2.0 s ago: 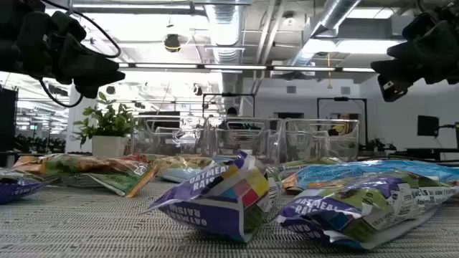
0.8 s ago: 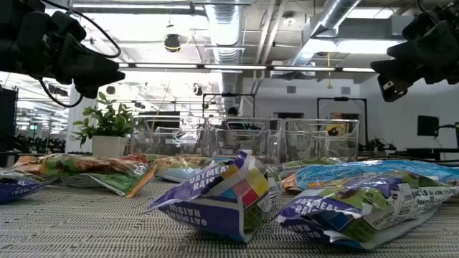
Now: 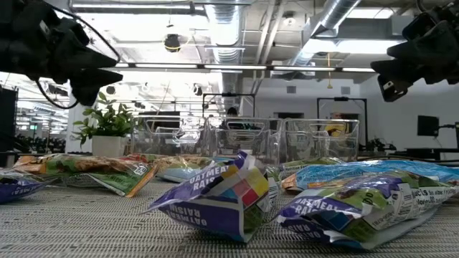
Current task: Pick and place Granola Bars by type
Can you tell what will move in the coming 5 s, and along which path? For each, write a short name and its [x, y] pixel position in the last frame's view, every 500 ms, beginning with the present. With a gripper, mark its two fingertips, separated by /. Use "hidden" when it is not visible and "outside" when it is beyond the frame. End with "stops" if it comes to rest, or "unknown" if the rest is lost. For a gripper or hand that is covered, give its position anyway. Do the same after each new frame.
robot's left gripper: [122, 77]/[116, 65] [109, 64]/[107, 43] [125, 62]/[124, 44] [154, 52]/[147, 40] [160, 86]/[143, 85] [160, 125]/[145, 128] [151, 167]/[135, 172] [144, 174]/[139, 176] [157, 167]/[152, 168] [192, 127]/[190, 127] [173, 147]/[168, 147]

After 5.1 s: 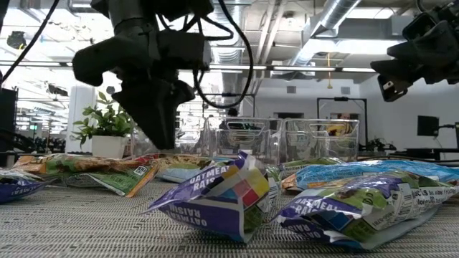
granola bar with red-ended wrapper: [166, 162] [170, 162] [185, 157] [218, 103] [255, 19] [256, 23] [247, 50] [239, 76] [240, 105] [242, 134] [242, 151]
robot's left gripper: [172, 149]/[165, 149] [169, 174]/[158, 178] [171, 174]/[170, 174] [229, 118]/[229, 118] outside [271, 6]/[272, 5] [241, 61]/[242, 60] [240, 73]/[240, 72] [247, 119]/[247, 119] [244, 124]/[248, 123] [247, 104]/[252, 100]

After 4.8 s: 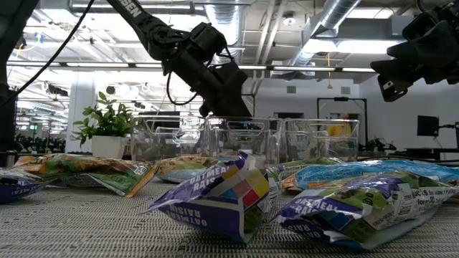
granola bar with red-ended wrapper: [214, 163] [214, 163] [214, 163] [214, 163] [214, 163] [214, 163] [214, 163] [215, 161] [226, 146] [259, 73] [268, 11]
robot's left gripper: [245, 121]/[251, 119] [249, 58]/[254, 52] [244, 10]/outside [222, 50]/[226, 38] [184, 91]/[192, 83] [193, 126]/[201, 121] [203, 160]/[212, 158] [202, 172]/[207, 173] [209, 166]/[211, 166] [264, 71]/[266, 68] [278, 3]/outside

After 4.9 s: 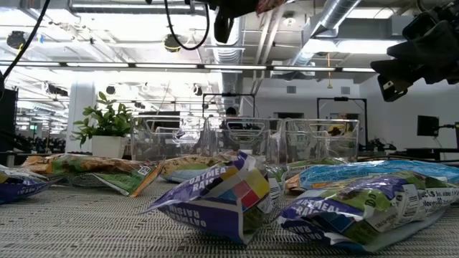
granola bar with red-ended wrapper: [272, 1] [254, 47] [241, 72] [239, 97] [247, 143] [250, 155] stops
robot's left gripper: [278, 1]/outside [264, 42]/[266, 39] [234, 80]/[236, 79] [236, 100]/[237, 99] [241, 116]/[244, 115] [245, 108]/[250, 105] [258, 26]/[257, 12] outside [196, 67]/[180, 50] [200, 161]/[187, 163] [190, 174]/[180, 175]

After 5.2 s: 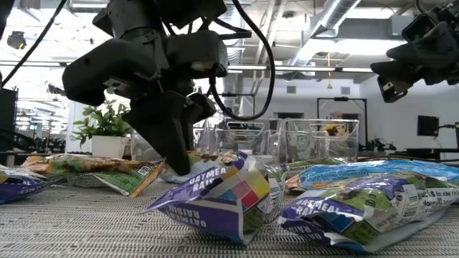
granola bar with red-ended wrapper: [208, 168] [271, 139] [297, 92] [291, 95] [264, 76] [247, 106] [242, 120] [246, 140] [248, 152] stops
green granola bar with red ends: [316, 170] [327, 169] stops
robot's left gripper: [187, 173]/[185, 174] [269, 113]/[269, 111] [290, 66]/[290, 66] [286, 72]/[286, 72] [264, 62]/[264, 62] [242, 96]/[242, 96] [249, 110]/[249, 110] [248, 110]/[251, 110] [270, 68]/[274, 65] outside [295, 3]/outside

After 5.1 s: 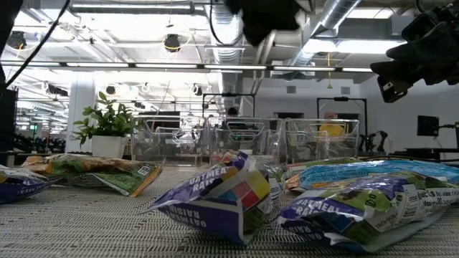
green granola bar with red ends: [330, 169] [330, 169] [330, 169] [330, 169] [333, 163] [346, 133] [349, 108] [311, 105] [273, 101] [249, 111] [249, 143]
robot's left gripper: [299, 28]/[297, 15] [301, 123]/[302, 122] [296, 146]/[295, 146] [302, 162]/[299, 165] [297, 176]/[296, 180] [299, 169]/[299, 170] [324, 116]/[326, 115] [272, 83]/[273, 83] [238, 79]/[239, 79] [236, 117]/[237, 117] [233, 137]/[234, 138]

